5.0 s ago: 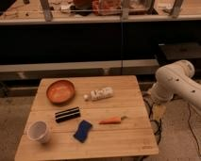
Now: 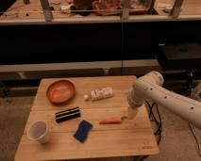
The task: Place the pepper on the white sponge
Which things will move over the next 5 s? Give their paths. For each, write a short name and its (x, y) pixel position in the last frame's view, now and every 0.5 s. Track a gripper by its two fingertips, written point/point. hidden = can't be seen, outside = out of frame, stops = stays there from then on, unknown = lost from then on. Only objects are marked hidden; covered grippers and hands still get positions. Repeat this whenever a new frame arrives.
robot's right gripper: (128, 117)/(124, 96) (125, 118)/(121, 97) (123, 119)/(120, 98) (121, 120)/(119, 99) (120, 120)/(118, 100) (119, 121)/(118, 101) (118, 122)/(118, 102) (118, 122)/(118, 102) (117, 122)/(117, 103) stops

